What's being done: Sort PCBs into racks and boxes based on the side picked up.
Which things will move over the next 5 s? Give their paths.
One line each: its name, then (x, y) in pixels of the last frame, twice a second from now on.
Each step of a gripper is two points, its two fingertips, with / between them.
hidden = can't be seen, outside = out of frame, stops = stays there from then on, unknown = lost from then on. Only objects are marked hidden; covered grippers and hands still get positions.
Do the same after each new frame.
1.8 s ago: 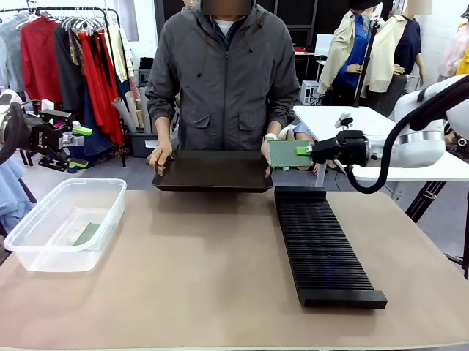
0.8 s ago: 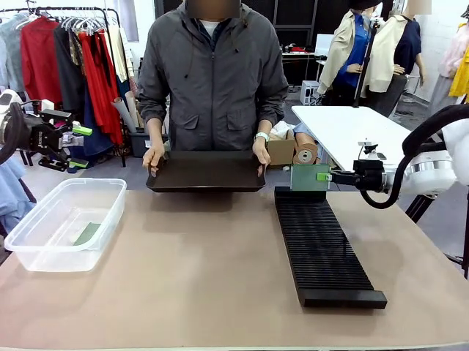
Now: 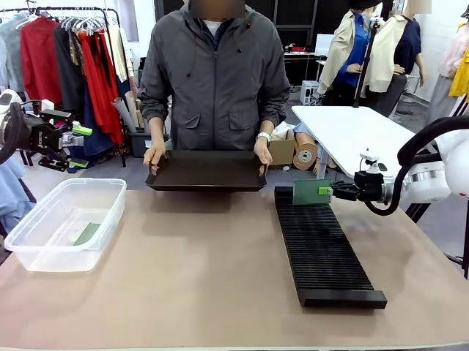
green circuit board: (311, 192) (311, 195) (311, 198) (311, 200) stops
robot's right gripper: (318, 191)/(318, 191) (317, 198)/(317, 198) (317, 199)/(317, 200) (316, 200)/(317, 200) (316, 200)/(317, 200) stops

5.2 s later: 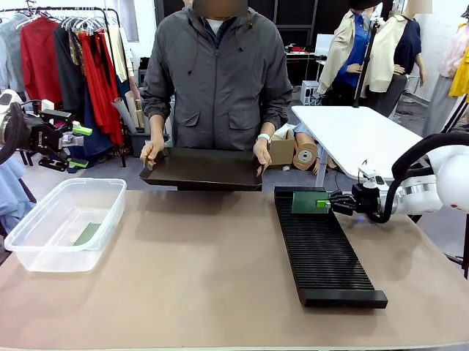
robot's right gripper: (316, 203)/(317, 204) (318, 196)/(322, 203) (321, 192)/(327, 204) (321, 193)/(327, 205) (321, 193)/(327, 205) (321, 193)/(327, 205) (323, 178)/(330, 191) (331, 173)/(341, 181) (334, 176)/(345, 169) (332, 180)/(343, 161) (334, 182)/(343, 161)

